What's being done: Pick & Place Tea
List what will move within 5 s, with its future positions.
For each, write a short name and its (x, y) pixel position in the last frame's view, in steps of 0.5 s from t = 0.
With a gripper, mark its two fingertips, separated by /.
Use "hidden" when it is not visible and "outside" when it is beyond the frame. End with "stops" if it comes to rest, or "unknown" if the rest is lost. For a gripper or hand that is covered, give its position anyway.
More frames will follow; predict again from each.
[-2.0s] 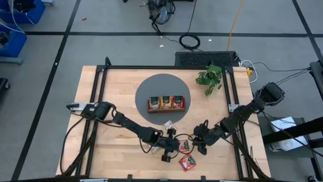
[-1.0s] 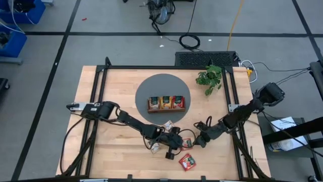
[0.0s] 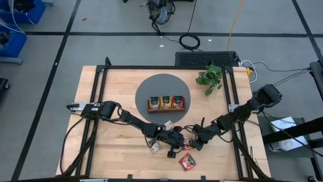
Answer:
red tea packet: (188, 144) (188, 144) (187, 145) (186, 145) (184, 143) (184, 142) (185, 141) (186, 140) (188, 135) hidden hidden
robot's left gripper: (182, 147)/(182, 147) (182, 147)/(182, 148) (182, 148)/(182, 148) (182, 148)/(182, 149) (180, 144)/(179, 147) (177, 146)/(176, 149) (180, 144)/(179, 147) (181, 145)/(180, 148) (174, 145)/(173, 148) (161, 143)/(160, 146) (156, 145)/(155, 148)
robot's right gripper: (198, 143)/(200, 141) (198, 142)/(199, 140) (196, 141)/(197, 139) (197, 141)/(198, 140) (197, 138)/(197, 138) (194, 140)/(194, 139) (194, 140)/(196, 138) (195, 138)/(196, 137) (193, 137)/(193, 137) (188, 119)/(188, 119) (183, 104)/(183, 104)

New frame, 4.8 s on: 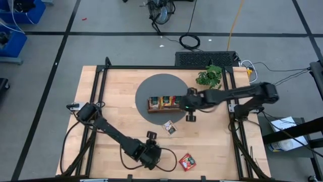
robot's right gripper: (184, 106)/(184, 106) (182, 103)/(182, 103) (182, 104)/(182, 104) (184, 101)/(184, 101) (185, 103)/(185, 103) (184, 102)/(184, 99) (180, 100)/(180, 94) (181, 102)/(181, 97) (184, 101)/(185, 97) (181, 102)/(182, 100) (183, 101)/(183, 101)

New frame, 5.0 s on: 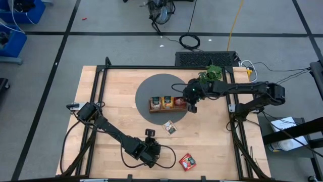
robot's left gripper: (157, 141)/(156, 144) (151, 141)/(151, 144) (148, 143)/(147, 146) (148, 141)/(148, 144) (149, 141)/(148, 144) (145, 143)/(145, 145) (144, 139)/(144, 141) (167, 141)/(167, 144) (177, 125)/(177, 129) (178, 118)/(179, 129) (175, 112)/(177, 122)
robot's right gripper: (183, 101)/(183, 101) (183, 98)/(183, 98) (183, 100)/(183, 100) (185, 99)/(185, 99) (186, 99)/(186, 99) (180, 102)/(180, 102) (182, 102)/(182, 102) (188, 109)/(188, 109) (190, 116)/(190, 116) (182, 116)/(182, 116) (180, 116)/(180, 116)

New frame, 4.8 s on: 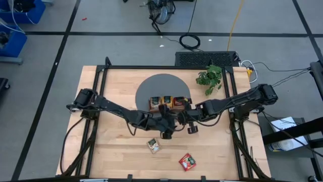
red tea packet: hidden hidden hidden (178, 125) (182, 124) (185, 123) (184, 123) (184, 114) (182, 104) (178, 102) (178, 102)
robot's left gripper: (176, 113)/(177, 125) (177, 115)/(178, 121) (177, 119)/(177, 119) (177, 124)/(177, 124) (183, 123)/(183, 123) (186, 123)/(186, 123) (184, 122)/(185, 124) (173, 120)/(173, 125) (156, 139)/(156, 141) (152, 142)/(152, 144) (152, 144)/(152, 144)
robot's right gripper: (181, 116)/(181, 116) (180, 116)/(180, 116) (181, 116)/(181, 115) (184, 121)/(183, 115) (192, 124)/(191, 118) (188, 125)/(187, 119) (184, 123)/(184, 123) (180, 120)/(180, 120) (182, 104)/(182, 104) (179, 101)/(179, 101) (178, 101)/(178, 101)

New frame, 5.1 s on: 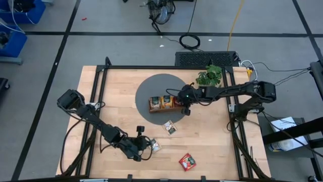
robot's left gripper: (152, 143)/(152, 144) (152, 143)/(152, 143) (151, 143)/(151, 144) (153, 140)/(153, 141) (150, 147)/(150, 148) (148, 142)/(148, 143) (147, 143)/(147, 144) (148, 142)/(148, 143) (148, 142)/(148, 146) (144, 140)/(148, 148) (144, 143)/(148, 149)
robot's right gripper: (178, 101)/(178, 100) (178, 95)/(180, 90) (183, 126)/(182, 122) (184, 128)/(184, 127) (172, 139)/(172, 139) (160, 147)/(160, 147) (160, 148)/(160, 148) (159, 150)/(159, 150) (160, 148)/(160, 148) stops

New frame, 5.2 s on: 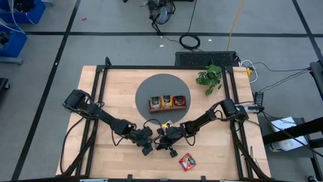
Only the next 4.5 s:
white and green tea packet: (150, 146) (151, 145) (152, 144) (153, 142) (155, 139) (157, 138) (159, 137) (158, 134) (157, 116) (157, 105)
robot's left gripper: (148, 145)/(151, 151) (150, 146)/(150, 147) (150, 150)/(150, 150) (151, 142)/(151, 142) (154, 140)/(154, 140) (157, 138)/(157, 139) (157, 138)/(157, 138) (153, 133)/(153, 138) (142, 138)/(143, 141) (142, 139)/(143, 140)
robot's right gripper: (162, 147)/(162, 147) (162, 147)/(162, 147) (165, 149)/(165, 148) (165, 145)/(164, 141) (159, 141)/(158, 135) (158, 137)/(157, 131) (158, 136)/(158, 136) (157, 135)/(157, 135) (158, 115)/(158, 115) (159, 100)/(159, 100)

